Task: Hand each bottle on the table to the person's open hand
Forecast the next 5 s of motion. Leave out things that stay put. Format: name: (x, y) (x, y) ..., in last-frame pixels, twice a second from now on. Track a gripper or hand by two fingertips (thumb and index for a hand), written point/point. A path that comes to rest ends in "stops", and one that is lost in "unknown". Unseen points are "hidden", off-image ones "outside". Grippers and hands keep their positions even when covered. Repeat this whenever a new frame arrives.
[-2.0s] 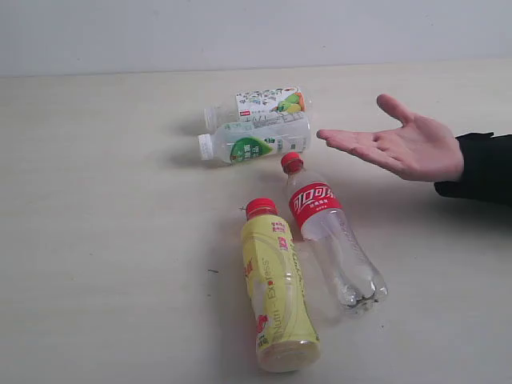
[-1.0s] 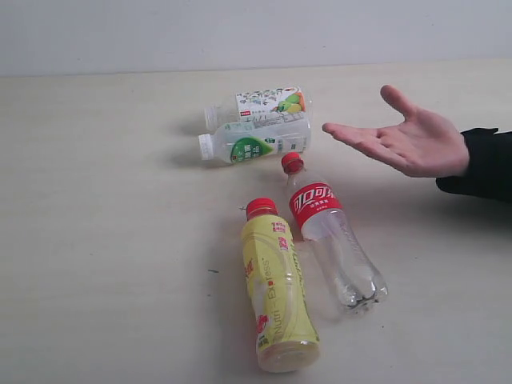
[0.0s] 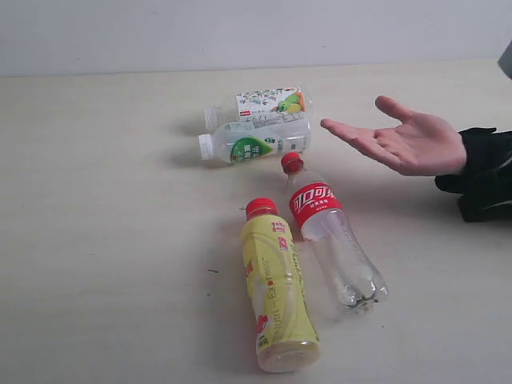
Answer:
robot's right gripper: (467, 212)/(468, 212) (458, 201)/(458, 201) (451, 217)/(451, 217) (392, 244)/(401, 236) (350, 243)/(376, 223) (312, 243)/(358, 217) (318, 246)/(378, 214) (321, 269)/(378, 234) (318, 270)/(375, 236) (309, 265)/(367, 233) (308, 264)/(366, 232)

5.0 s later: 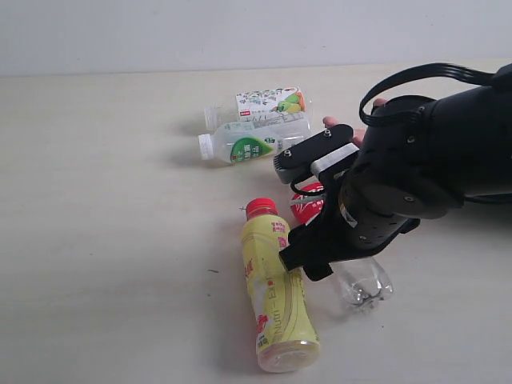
clear cola bottle with red label: (336, 235) (338, 235) (334, 236) (336, 236) (351, 210) (377, 172) (439, 114) (416, 134) (390, 146) (388, 148) (386, 146)
person's hand: (376, 102)/(325, 120) (377, 106)/(327, 117) (377, 107)/(328, 117) (377, 108)/(329, 116) (376, 109)/(328, 120) (376, 110)/(328, 127) (376, 111)/(327, 138) (377, 113)/(327, 143) (379, 114)/(327, 146) (383, 114)/(330, 143) (387, 112)/(334, 134)
robot's right gripper: (308, 264)/(366, 232) (311, 280)/(366, 246) (312, 278)/(365, 244) (331, 271)/(363, 249) (338, 265)/(372, 244) (360, 207)/(402, 187) (429, 137)/(477, 122) (403, 176)/(441, 161) (377, 176)/(414, 164) (372, 177)/(414, 164) (365, 177)/(418, 161)

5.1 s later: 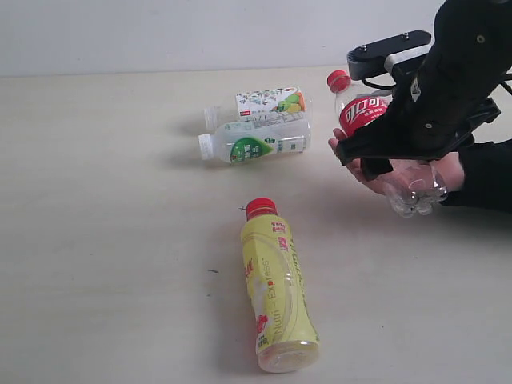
clear cola bottle with red label: (386, 145) (386, 145) (386, 146) (387, 145) (422, 93) hidden hidden hidden hidden hidden hidden
person's hand: (387, 112)/(335, 132) (388, 112)/(336, 132) (390, 112)/(336, 132) (388, 106)/(338, 131) (424, 76)/(380, 97) outside outside outside outside outside outside
robot's right gripper: (364, 176)/(417, 160) (358, 167)/(411, 151) (358, 148)/(412, 132) (367, 111)/(426, 95) (433, 95)/(437, 94) (498, 117)/(498, 117) (489, 222)/(490, 221) (508, 172)/(508, 172) (492, 190)/(493, 190) (492, 187)/(492, 186) (490, 191)/(491, 191)

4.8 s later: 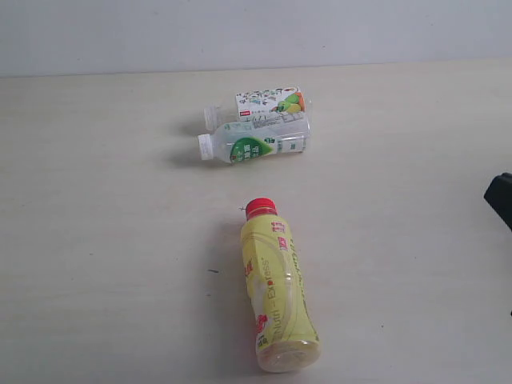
yellow bottle with red cap: (277, 286) (277, 286) (277, 286) (277, 286) (277, 286) (277, 286) (277, 286) (290, 277) (297, 276) (345, 192) (389, 166)
person's hand: outside outside (390, 77)/(335, 122) (378, 97)/(325, 139) (376, 110)/(324, 144) (378, 115)/(324, 145) (378, 117)/(324, 146) (378, 118)/(324, 148) (378, 119)/(324, 149) (378, 121)/(325, 153) (379, 124)/(327, 156)
robot's right gripper: (491, 189)/(491, 189) (490, 192)/(491, 191) (490, 195)/(490, 195) (500, 98)/(506, 98) (402, 169)/(415, 163) (340, 231)/(351, 226) (273, 258)/(332, 236) (264, 290)/(320, 270) (272, 292)/(319, 273) (299, 209)/(349, 190) (379, 166)/(433, 153)

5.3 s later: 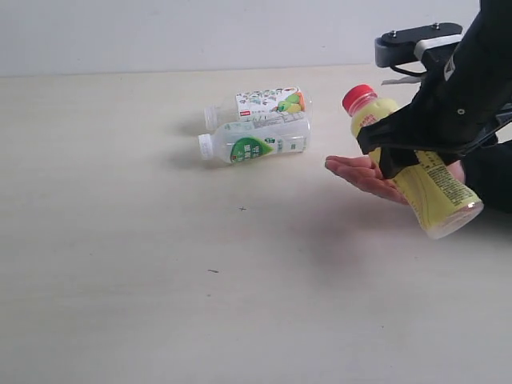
yellow bottle with red cap: (413, 162) (395, 160) (395, 158) (395, 157) (394, 156) (418, 126) hidden hidden hidden hidden hidden
person's hand: (379, 126)/(327, 158) (382, 122)/(329, 155) (385, 121)/(332, 147) (387, 120)/(334, 139) (389, 120)/(335, 134) (411, 87)/(357, 101) outside outside outside outside outside
robot's right gripper: (383, 174)/(434, 162) (367, 172)/(415, 163) (365, 168)/(414, 160) (360, 169)/(419, 159) (359, 149)/(419, 139) (434, 81)/(466, 72) outside outside outside outside outside

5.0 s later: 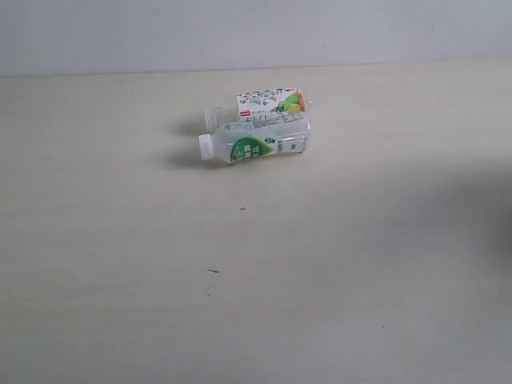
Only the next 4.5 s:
person's hand: outside outside outside (367, 110)/(321, 144) (366, 114)/(320, 146) (365, 118)/(320, 148) (364, 120)/(320, 149) stops
robot's left gripper: outside outside outside outside outside outside outside outside outside (230, 72)/(230, 72)

